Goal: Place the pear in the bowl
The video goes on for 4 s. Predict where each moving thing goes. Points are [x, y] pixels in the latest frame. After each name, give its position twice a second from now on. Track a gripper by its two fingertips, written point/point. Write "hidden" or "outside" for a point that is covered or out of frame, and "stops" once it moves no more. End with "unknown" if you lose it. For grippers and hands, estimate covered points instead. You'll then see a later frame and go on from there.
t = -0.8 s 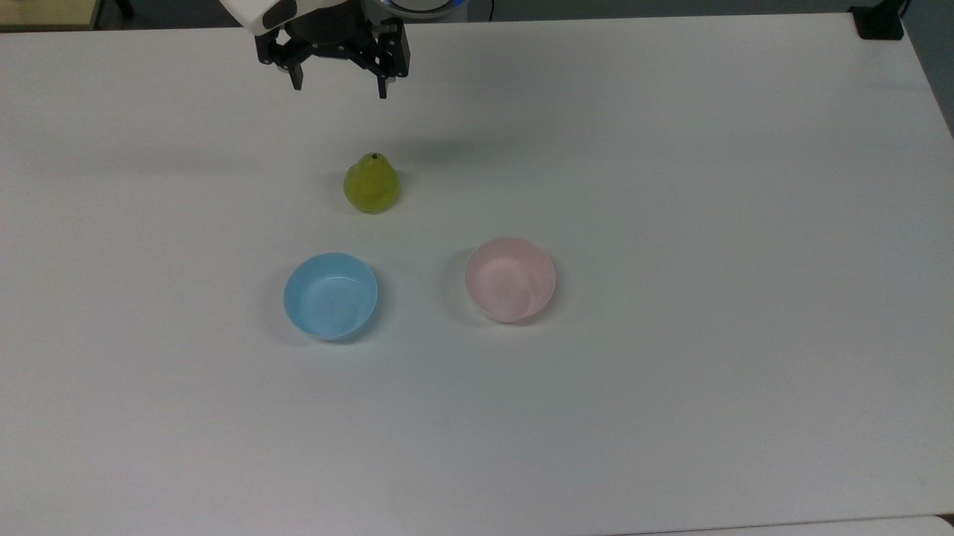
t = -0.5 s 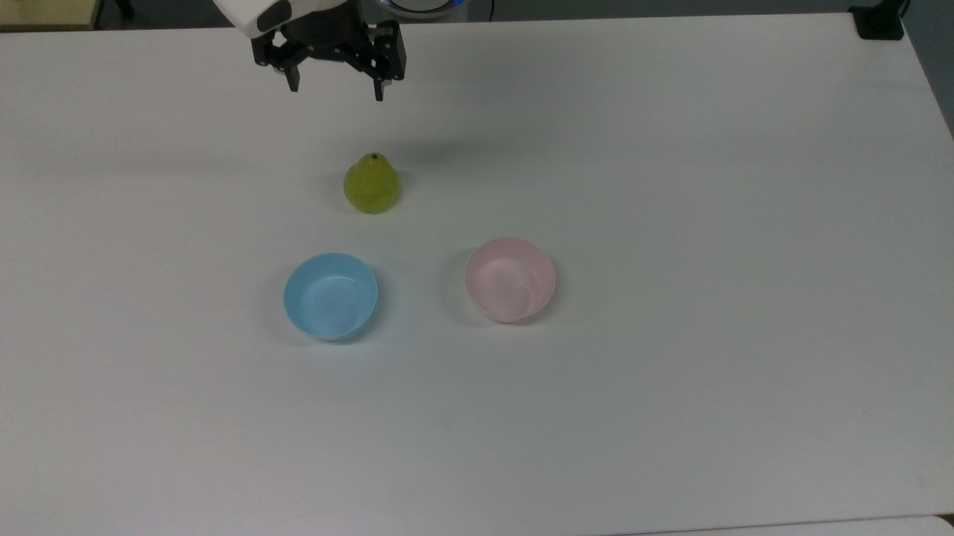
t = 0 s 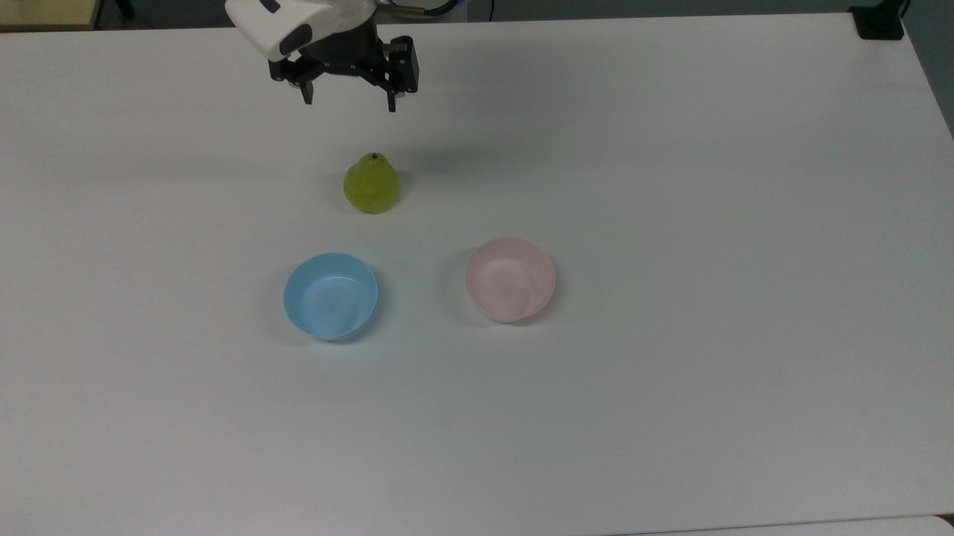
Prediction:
green pear: [371, 183] [371, 183] [371, 183] [371, 183] [376, 184] [386, 163] [470, 219] [507, 277] [510, 293]
gripper: [316, 101]/[391, 107] [351, 159]/[420, 162] [355, 183]/[418, 177] [344, 189]/[404, 183] [354, 191]/[402, 184] [359, 169]/[413, 162] [443, 218]/[500, 211] [483, 279]/[537, 275] [479, 280]/[545, 276]

